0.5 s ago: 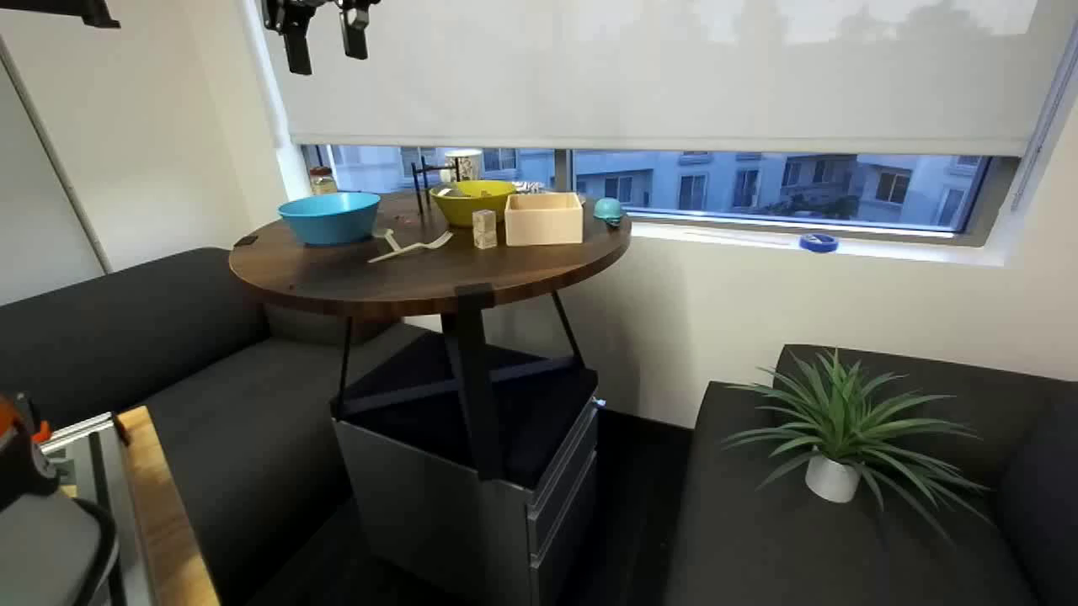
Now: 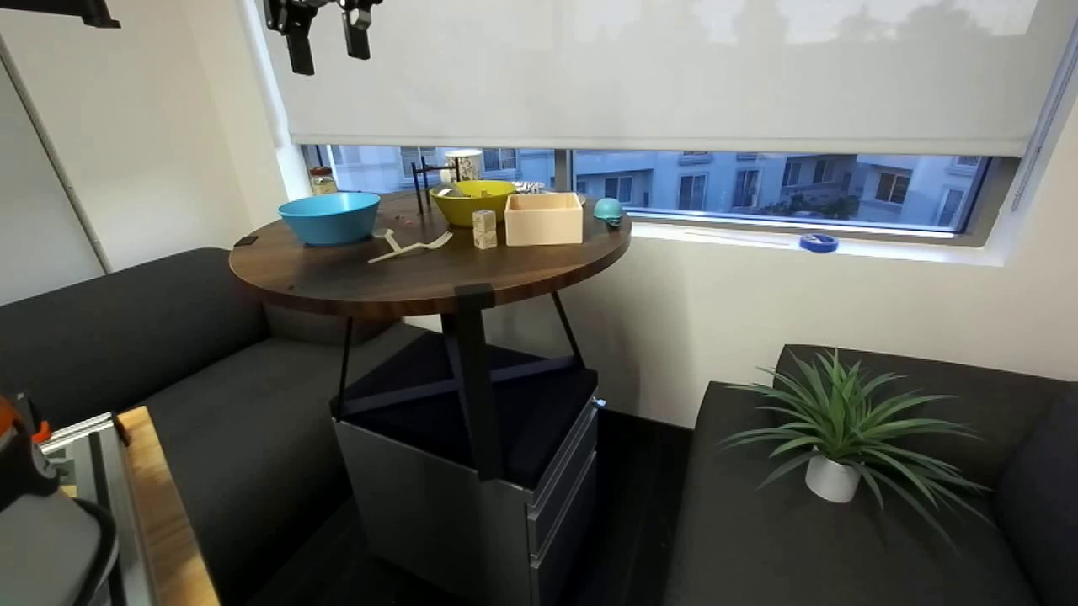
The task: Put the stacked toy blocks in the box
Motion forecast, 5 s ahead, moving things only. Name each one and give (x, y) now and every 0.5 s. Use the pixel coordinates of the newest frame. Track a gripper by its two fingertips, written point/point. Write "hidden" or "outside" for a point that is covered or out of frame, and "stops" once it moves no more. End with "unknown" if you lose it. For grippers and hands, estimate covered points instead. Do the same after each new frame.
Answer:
stacked wooden toy blocks: (483, 229) (483, 229) (483, 229) (483, 229) (483, 229) (483, 229) (484, 229) (485, 222) (491, 189) (513, 175) (534, 198)
gripper: (360, 58)/(308, 74) (416, 114)/(371, 119) (447, 168)/(409, 161) (468, 197)/(433, 186) (480, 216)/(448, 203) (483, 233)/(456, 220) (488, 238)/(470, 230) (488, 237)/(477, 233) (492, 189)/(480, 186) (517, 180)/(505, 177) (540, 197)/(528, 194)

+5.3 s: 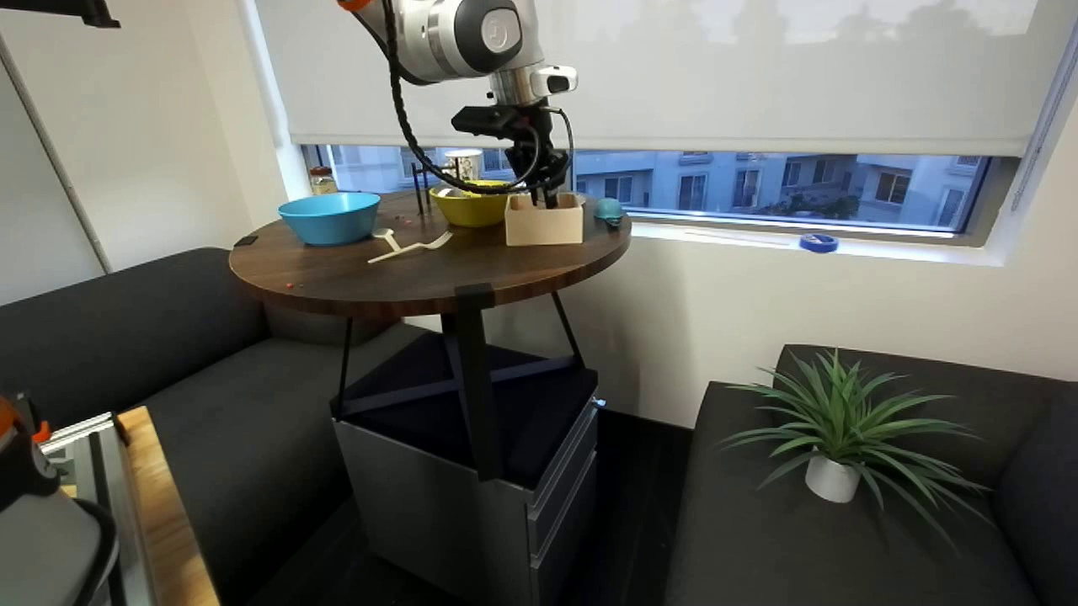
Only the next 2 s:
gripper: (551, 208)/(539, 205) (559, 208)/(540, 204) (553, 168)/(518, 164) (523, 122)/(485, 122) (515, 105)/(473, 107)

